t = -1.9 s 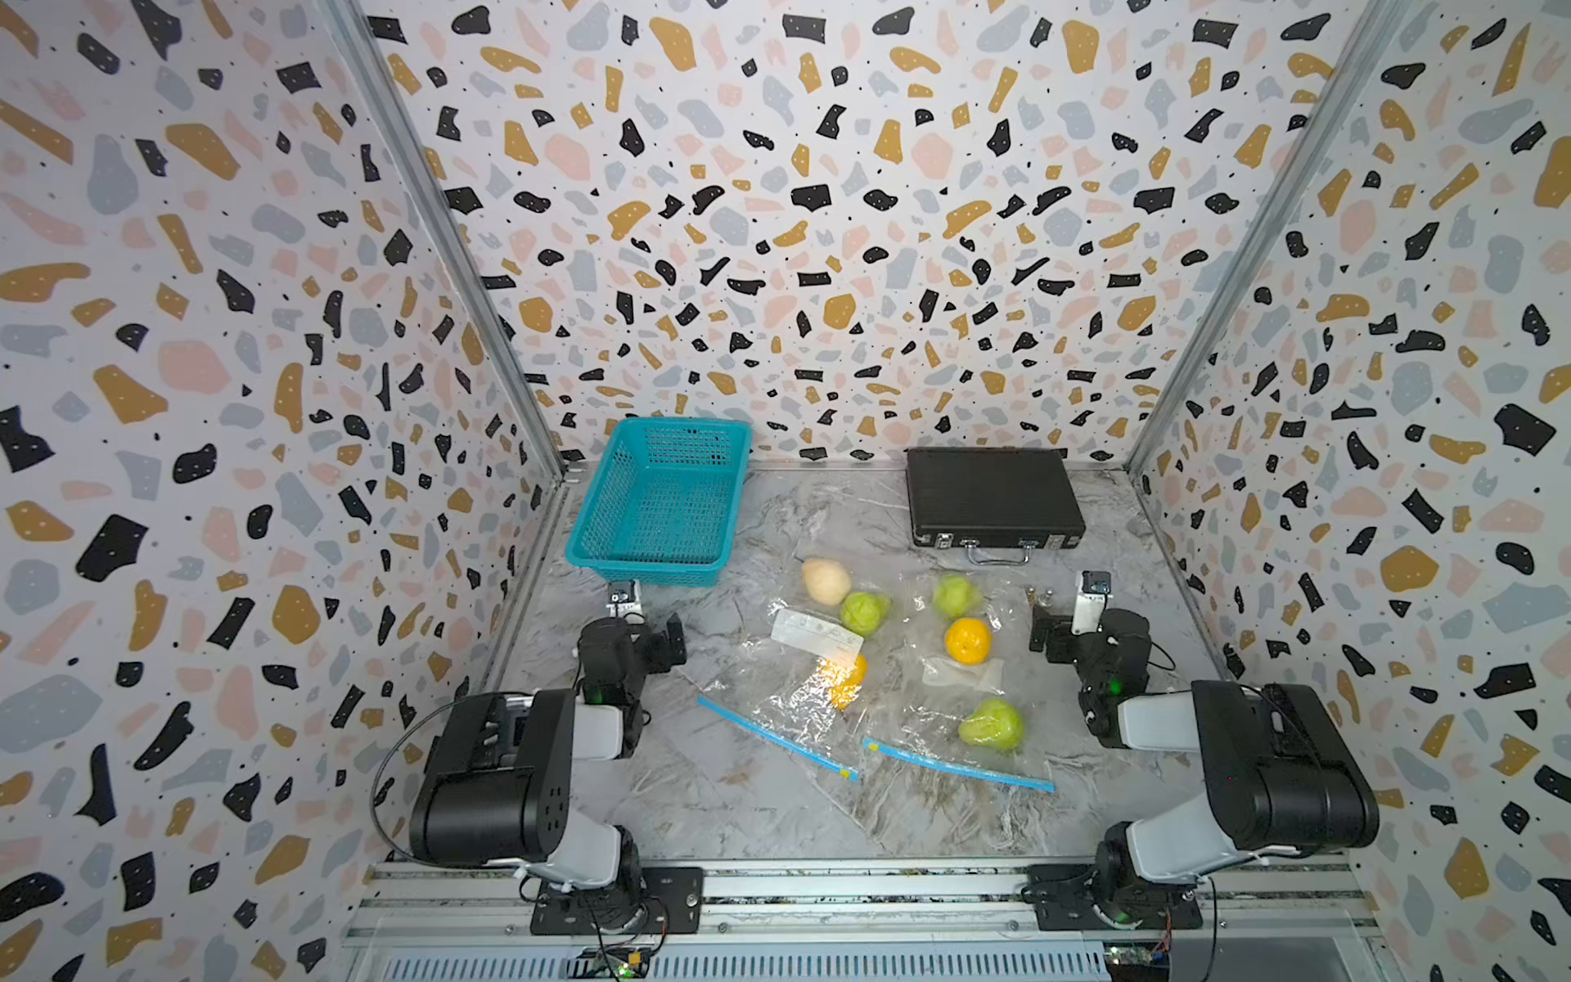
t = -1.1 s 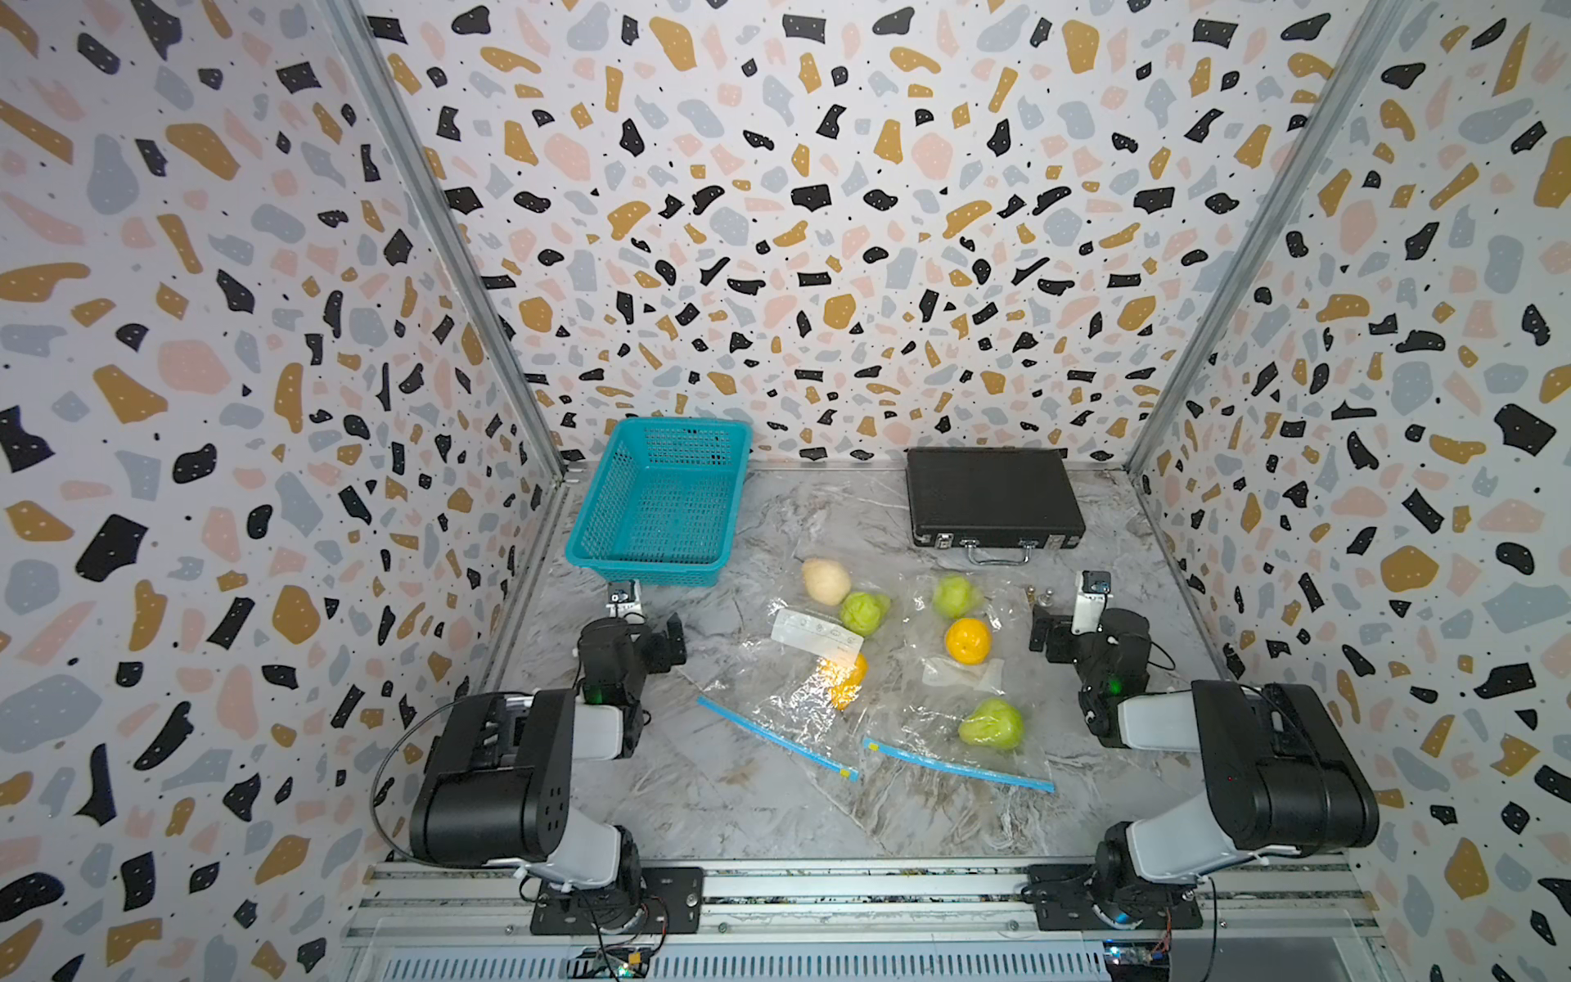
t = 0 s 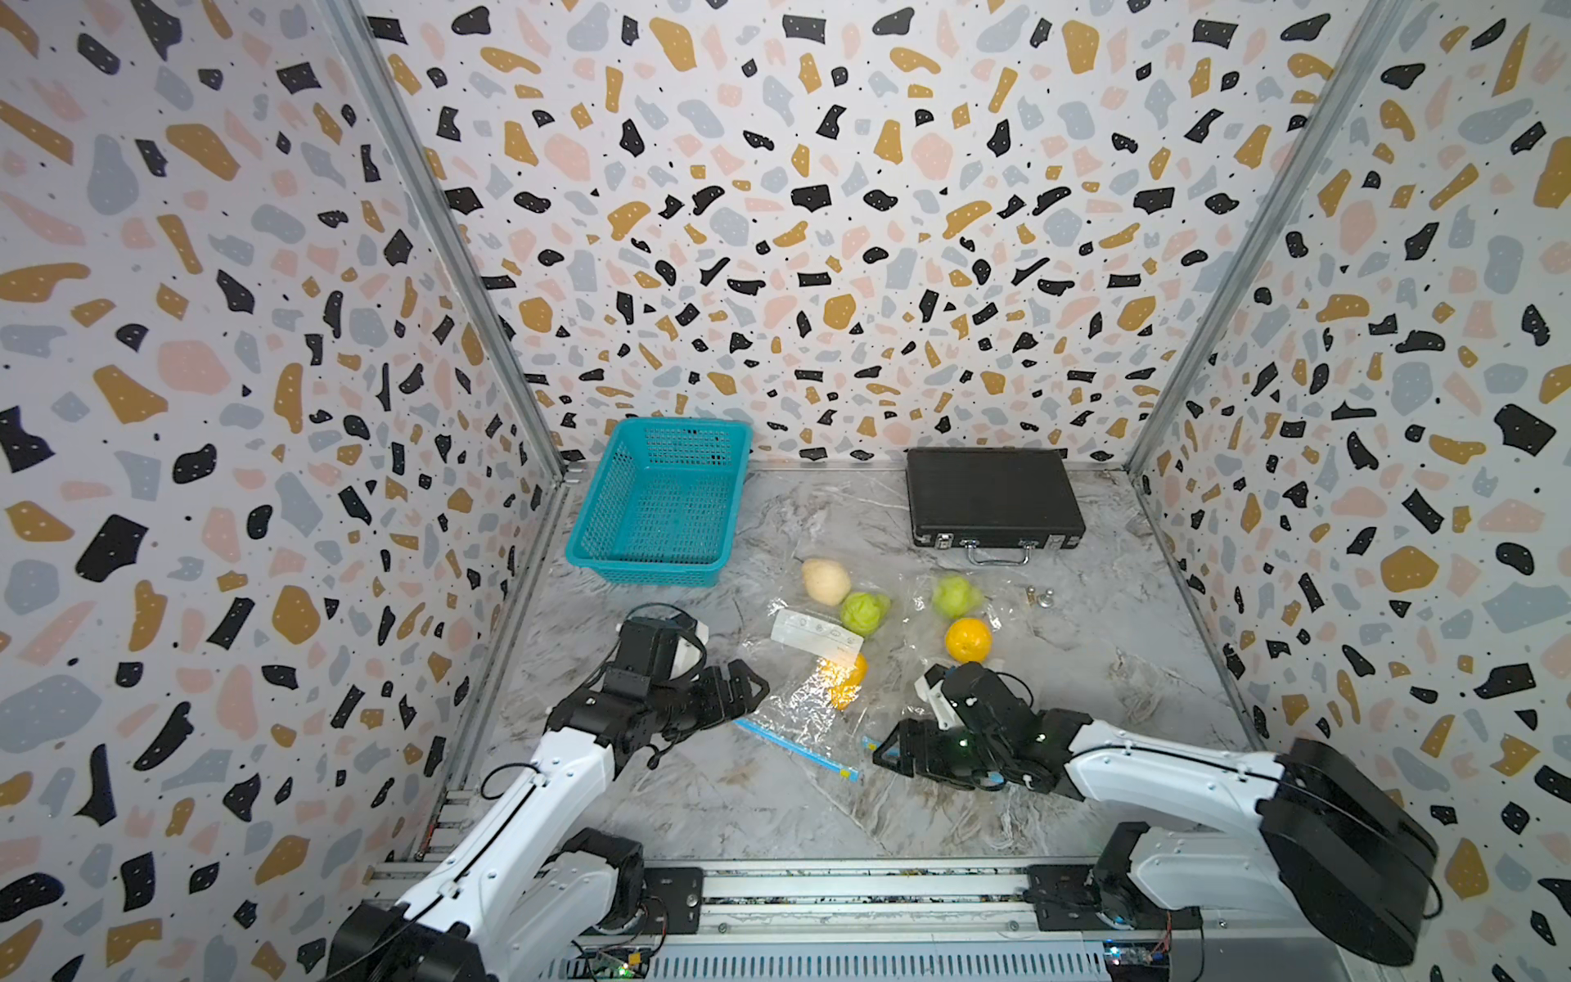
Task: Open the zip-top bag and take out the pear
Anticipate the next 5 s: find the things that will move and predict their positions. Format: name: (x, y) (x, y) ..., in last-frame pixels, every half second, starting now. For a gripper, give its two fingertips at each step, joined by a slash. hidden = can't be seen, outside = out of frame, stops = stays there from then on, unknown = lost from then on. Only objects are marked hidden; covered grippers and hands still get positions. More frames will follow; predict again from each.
zip-top bag with white label: (805, 675) (810, 652) (817, 630) (830, 609) (835, 611) (847, 616) (836, 615) stops
orange fruit: (840, 675) (832, 646) (827, 617) (827, 589) (827, 594) (830, 628) (818, 625) stops
green pear: (862, 611) (862, 607) (864, 604) (869, 604) (869, 628) (876, 636) (862, 634) (852, 646) stops
beige fruit: (825, 579) (822, 579) (821, 580) (822, 582) (822, 587) (825, 609) (819, 615) stops
robot's left gripper: (717, 709)/(767, 688) (711, 702)/(763, 680) (701, 580)/(759, 607) (778, 607)/(801, 673) (799, 627)/(806, 658) (806, 603)/(806, 605) (792, 565)/(792, 567) (805, 576)/(805, 578) stops
robot's right gripper: (876, 758)/(915, 769) (841, 723)/(853, 728) (863, 623)/(863, 623) (856, 615)/(856, 615) (853, 609)/(853, 609) (853, 592)/(856, 599) (933, 567)/(952, 556) (904, 586)/(917, 564) (892, 593)/(896, 575) (883, 585)/(885, 579) (878, 572)/(878, 572)

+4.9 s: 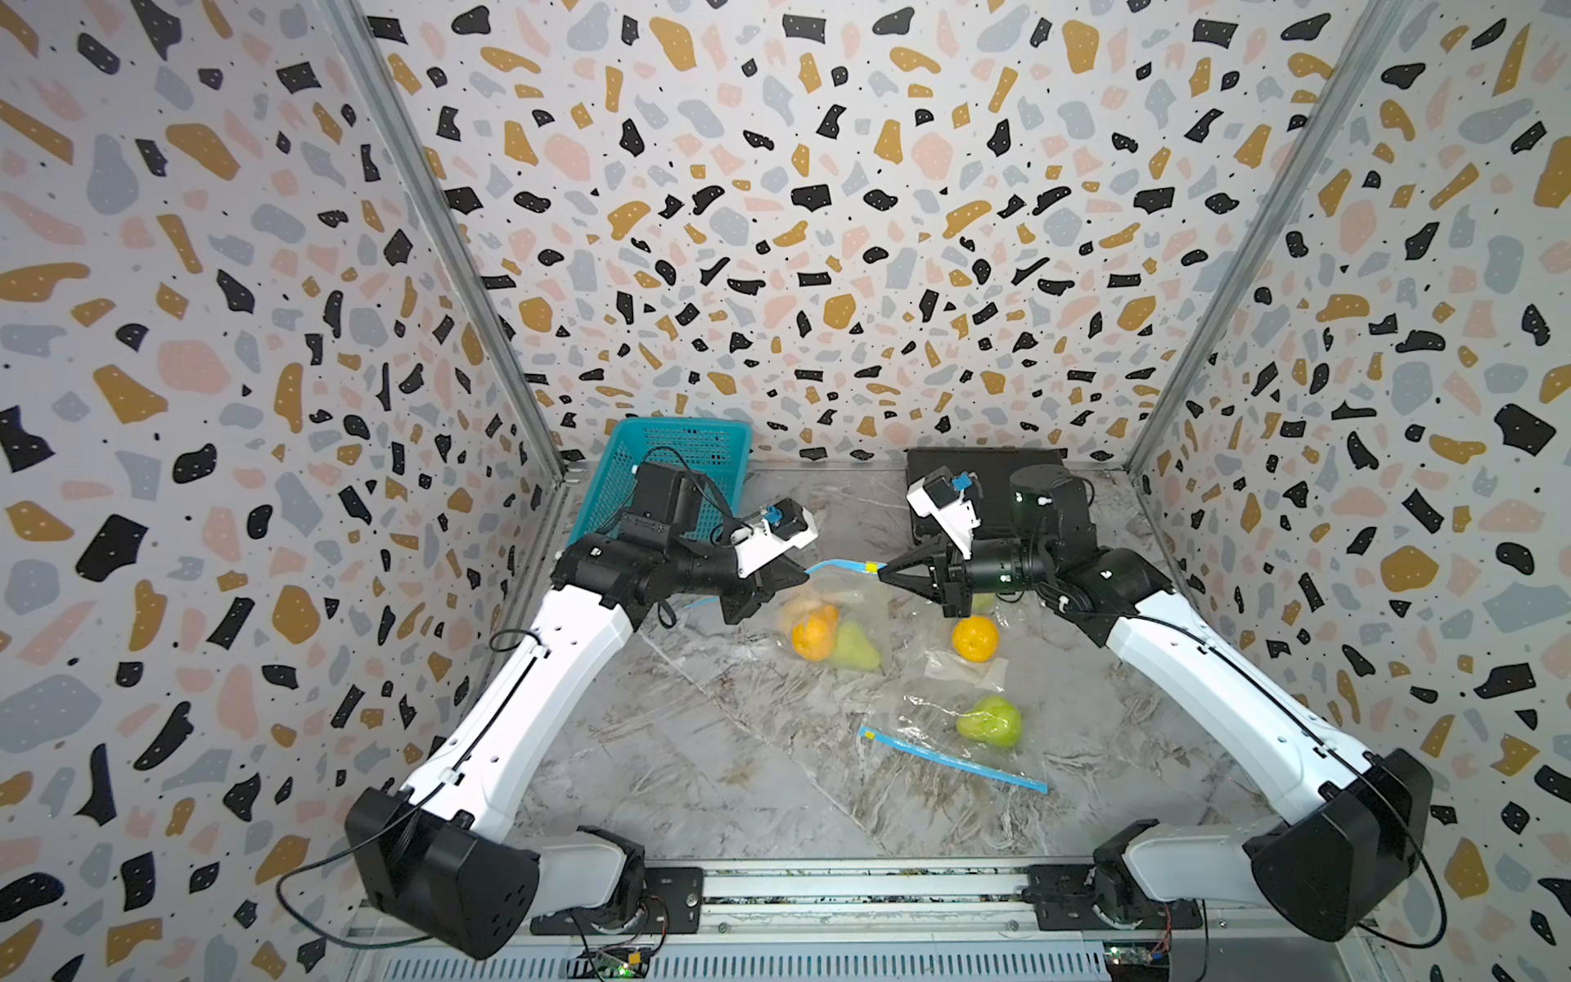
zip-top bag with white label: (832, 619) (832, 620) (832, 621) (832, 621) (832, 621) (833, 620) (835, 617) (837, 614) (843, 606) (862, 598) (862, 598)
orange fruit: (813, 633) (813, 633) (813, 633) (813, 633) (813, 633) (814, 633) (815, 632) (817, 631) (831, 637) stops
robot's left gripper: (807, 577)/(807, 579) (822, 505)/(836, 561) (869, 544)/(871, 578) (879, 560)/(880, 582) (883, 564)/(883, 572) (886, 567)/(887, 577) (886, 572)/(886, 575) (883, 562)/(884, 565) (877, 566)/(877, 569) (836, 571)/(837, 574) (801, 579)/(802, 582)
robot's right gripper: (878, 574)/(878, 574) (886, 572)/(886, 572) (887, 575)/(887, 575) (887, 576)/(887, 576) (888, 577)/(888, 577) (888, 578)/(888, 578) (889, 578)/(889, 578) (894, 559)/(894, 559) (922, 533)/(922, 533) (959, 520)/(959, 520) (969, 517)/(969, 517)

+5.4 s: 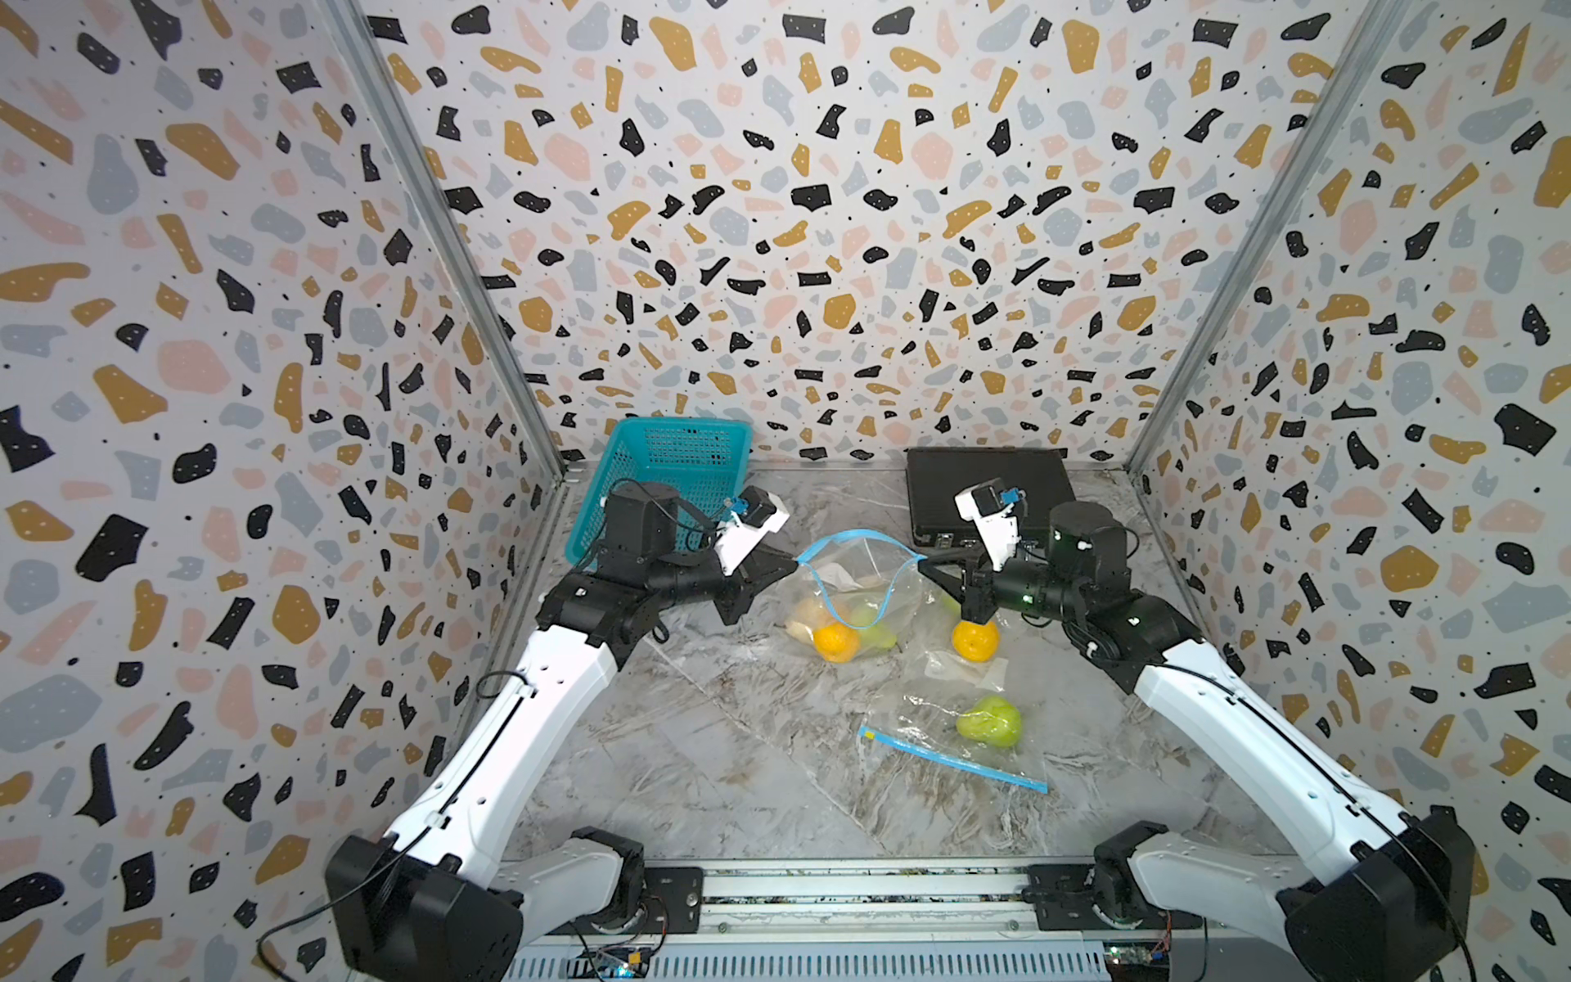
zip-top bag with white label: (857, 599) (849, 597) (834, 590) (825, 590) (828, 593) (844, 588) (860, 584) (864, 593) (863, 605) (863, 611) (851, 622)
orange fruit: (835, 641) (830, 639) (815, 631) (805, 628) (809, 628) (829, 628) (849, 628) stops
green pear: (871, 631) (870, 638) (857, 630) (846, 614) (846, 600) (868, 607) (890, 614) (898, 616) (898, 616) hidden hidden
beige fruit: (813, 619) (813, 618) (802, 607) (792, 599) (793, 597) (815, 597) (838, 597) (848, 592) (849, 588) (854, 595) (859, 600)
robot's left gripper: (794, 562)/(796, 565) (791, 548)/(793, 551) (780, 493)/(782, 496) (773, 564)/(775, 566) (774, 562)/(776, 564) (777, 565)/(779, 567) (736, 493)/(776, 522) (777, 548)/(795, 546) (833, 613)/(841, 611) (857, 608)/(865, 604) (786, 606)/(800, 602)
robot's right gripper: (920, 564)/(920, 564) (914, 585)/(914, 585) (883, 513)/(883, 513) (879, 647)/(898, 628) (874, 566)/(905, 539) (860, 576)/(876, 558) (885, 538)/(885, 538) (871, 562)/(871, 562) (882, 561)/(882, 561) (894, 577)/(894, 577) (864, 606)/(864, 606)

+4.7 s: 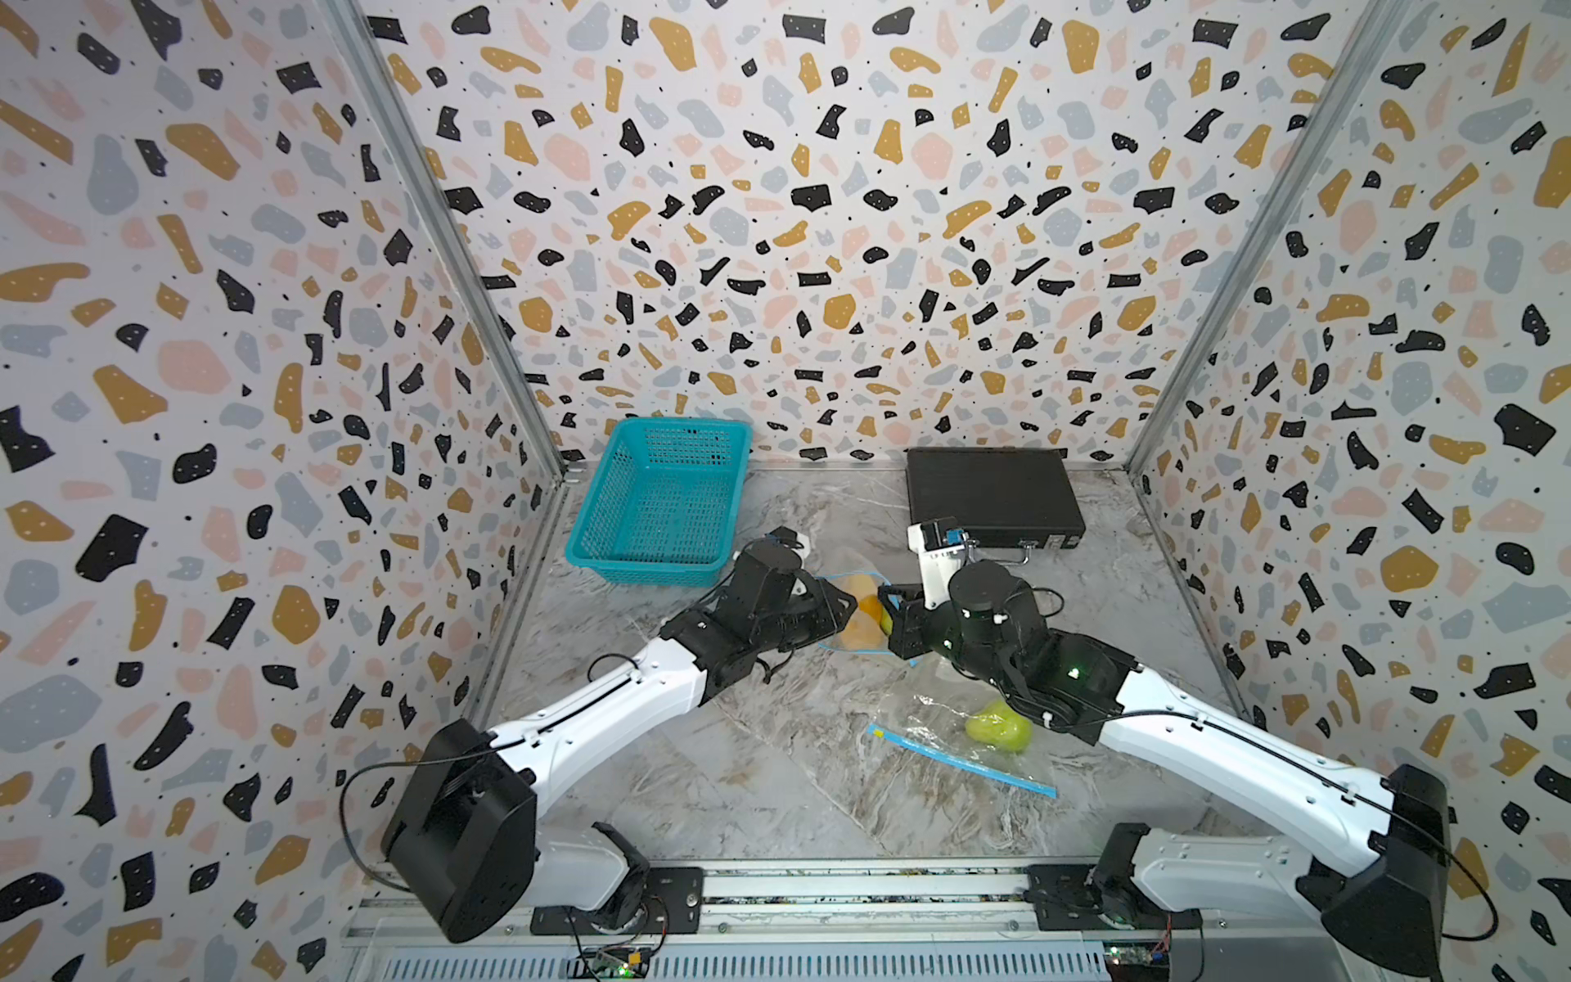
zip-top bag with white label: (862, 614) (843, 628) (845, 631) (850, 631) (850, 636) (837, 650) (823, 659) (823, 661) (818, 669) (816, 677) (813, 682)
orange fruit: (862, 626) (855, 632) (856, 635) (857, 638) (850, 644) (838, 648) (836, 647) (832, 651) (820, 665) (807, 672) (795, 678)
beige fruit: (857, 599) (861, 601) (862, 601) (862, 601) (857, 601) (848, 603) (846, 606) (841, 608) (831, 613) (826, 617) (821, 621)
robot's left gripper: (843, 605)/(854, 600) (759, 630)/(777, 626) (802, 624)/(813, 620) (840, 633)/(848, 629) (829, 628)/(842, 624) (772, 664)/(791, 661) (766, 669)/(791, 663) (776, 658)/(803, 649) (764, 667)/(791, 658) (753, 691)/(776, 685) (749, 688)/(777, 676)
robot's right gripper: (881, 590)/(881, 590) (854, 613)/(854, 613) (851, 616)/(851, 616) (852, 616)/(852, 616) (851, 624)/(851, 624) (838, 640)/(842, 639) (884, 560)/(915, 554) (850, 609)/(866, 609) (832, 636)/(843, 635) (830, 651)/(838, 650) (822, 667)/(826, 666)

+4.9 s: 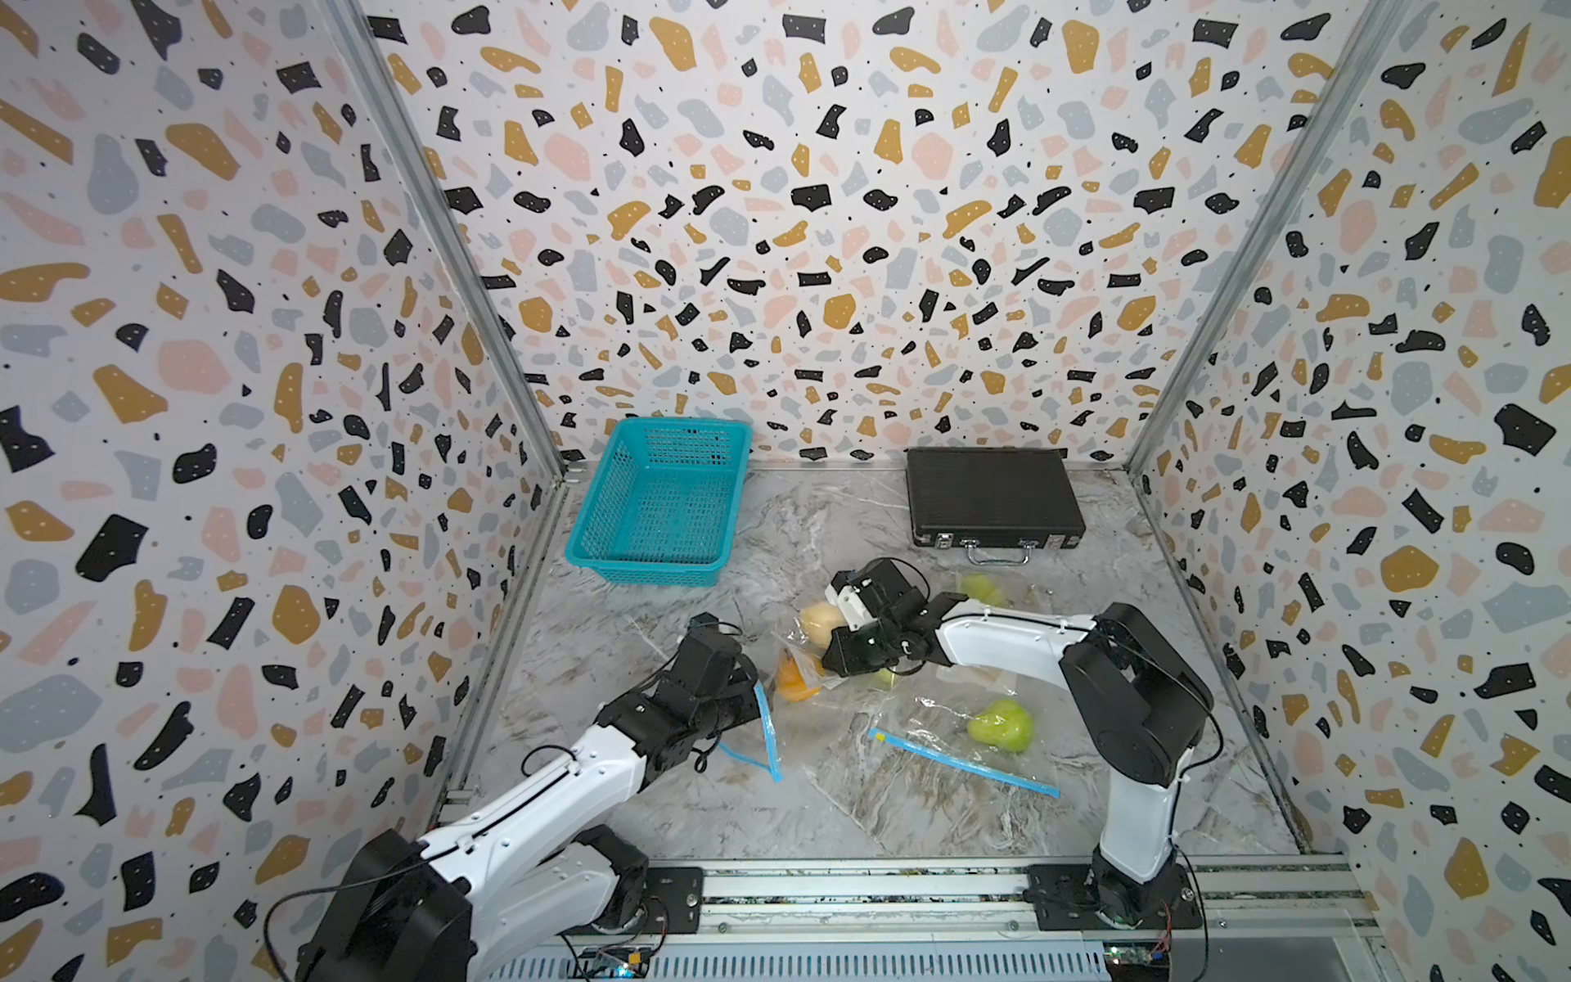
orange fruit: (795, 678) (795, 678) (792, 673) (789, 669) (784, 664) (777, 667) (772, 668) (771, 666) (773, 663) (739, 680) (700, 651)
beige fruit: (822, 621) (817, 621) (815, 622) (813, 623) (816, 622) (817, 623) (817, 624) (817, 624) (817, 624) (830, 621) (862, 626)
robot's left gripper: (744, 694)/(773, 683) (759, 684)/(790, 670) (763, 681)/(796, 669) (750, 676)/(789, 666) (735, 674)/(777, 662) (740, 671)/(781, 659) (749, 680)/(787, 669) (750, 672)/(788, 665) (741, 674)/(776, 670) (713, 687)/(749, 681) (670, 659)/(707, 648)
robot's right gripper: (822, 664)/(828, 663) (817, 671)/(820, 670) (804, 677)/(807, 676) (793, 685)/(803, 682) (801, 629)/(815, 626) (786, 638)/(787, 638) (780, 647)/(780, 647) (776, 646)/(776, 646) (778, 652)/(778, 652) (800, 647)/(800, 647) (841, 614)/(845, 616)

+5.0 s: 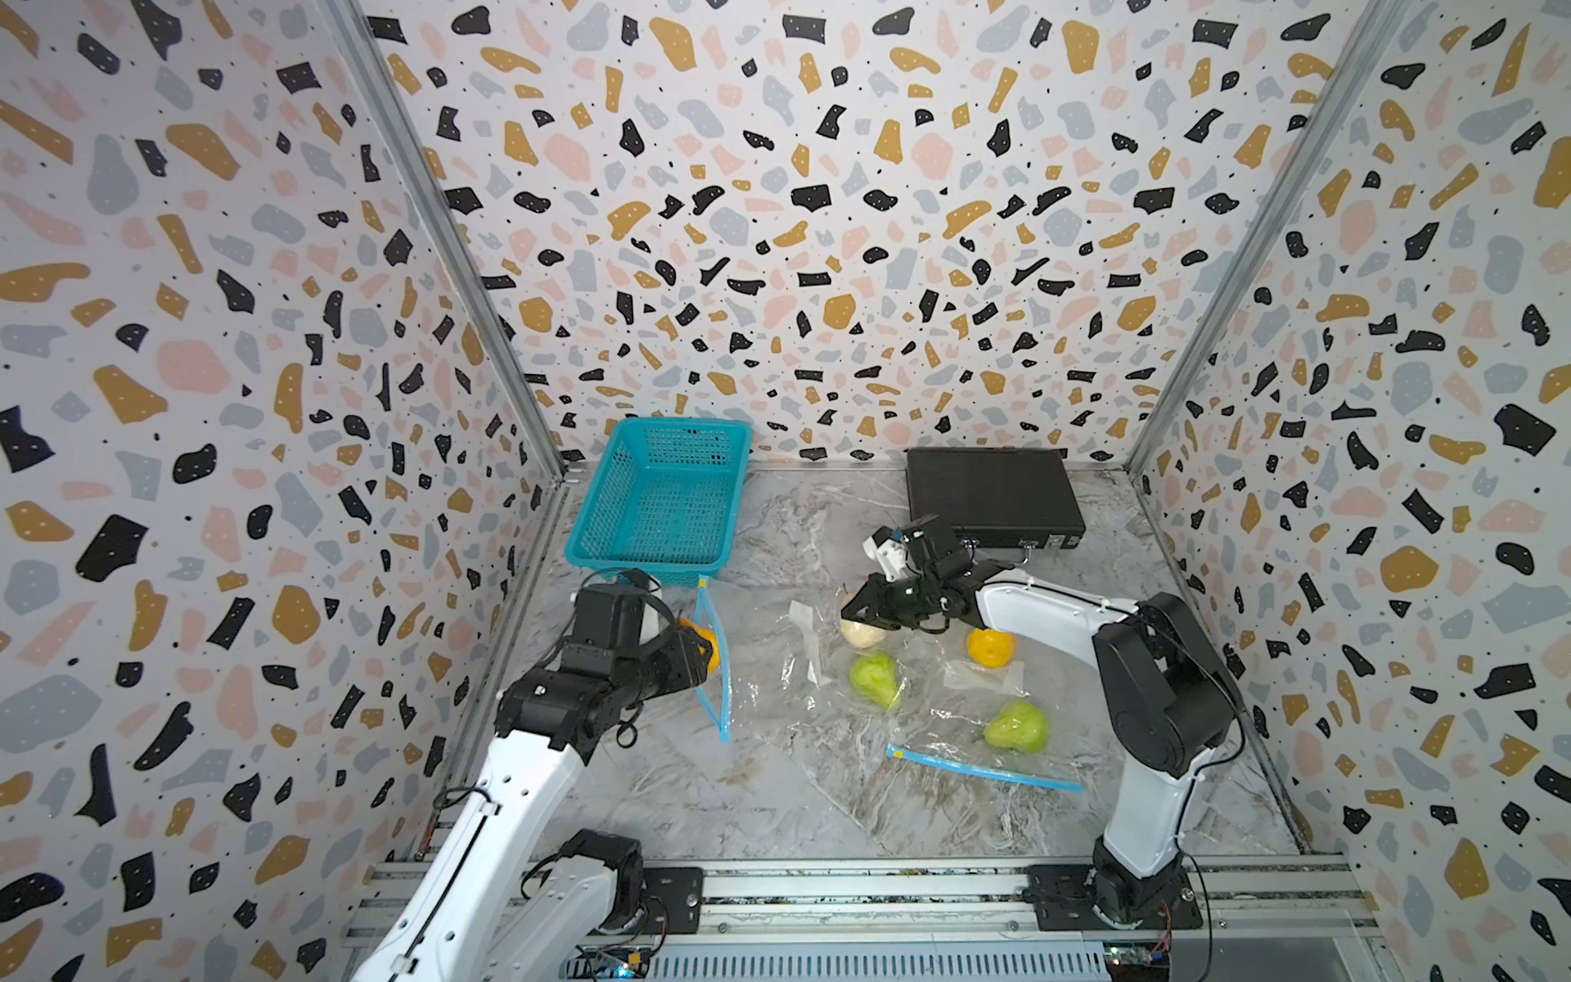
orange fruit: (700, 651) (643, 508) (672, 524) (696, 529) (706, 518) (703, 531) stops
green pear: (874, 678) (874, 678) (874, 678) (874, 678) (874, 678) (880, 672) (881, 672) (871, 678) (851, 689) (842, 686) (811, 693)
beige fruit: (862, 626) (857, 624) (857, 624) (857, 624) (858, 622) (869, 617) (871, 616) (863, 621) (856, 628) (851, 625) (814, 639)
robot's left gripper: (670, 659)/(707, 648) (625, 519)/(654, 501) (632, 526)/(673, 494) (629, 647)/(667, 614) (662, 687)/(669, 681) (711, 679)/(722, 668) (726, 680)/(738, 666) (734, 688)/(748, 670) (730, 684)/(744, 665) (735, 689)/(752, 665) (735, 696)/(753, 670)
robot's right gripper: (841, 614)/(845, 616) (832, 594)/(848, 597) (835, 612)/(852, 614) (842, 628)/(860, 629) (855, 625)/(872, 626) (890, 614)/(904, 617) (899, 650)/(921, 653) (889, 656)/(889, 656) (878, 627)/(878, 627) (880, 618)/(880, 618) (876, 593)/(876, 593)

